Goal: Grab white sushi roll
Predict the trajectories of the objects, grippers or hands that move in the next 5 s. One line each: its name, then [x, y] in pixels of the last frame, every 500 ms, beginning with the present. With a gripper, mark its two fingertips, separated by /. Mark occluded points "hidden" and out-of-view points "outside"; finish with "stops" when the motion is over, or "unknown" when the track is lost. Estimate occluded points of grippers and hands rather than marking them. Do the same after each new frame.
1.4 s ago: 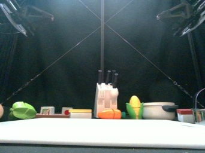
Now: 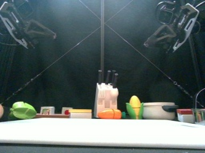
left gripper: [55, 38]/[56, 36] [56, 57]/[58, 51] [60, 62]/[62, 58] [59, 62]/[60, 61] [51, 69]/[53, 68] [44, 77]/[47, 76] [39, 89]/[45, 88] [38, 100]/[50, 99] [40, 106]/[54, 106] [40, 110]/[54, 109] [39, 112]/[53, 112]
right gripper: [146, 46]/[144, 45] [148, 57]/[146, 55] [148, 63]/[146, 61] [150, 67]/[147, 66] [150, 69]/[147, 67] [149, 70]/[146, 68] [149, 75]/[147, 73] [153, 81]/[151, 79] [156, 83]/[153, 81] [157, 83]/[154, 82] [157, 84]/[155, 83]

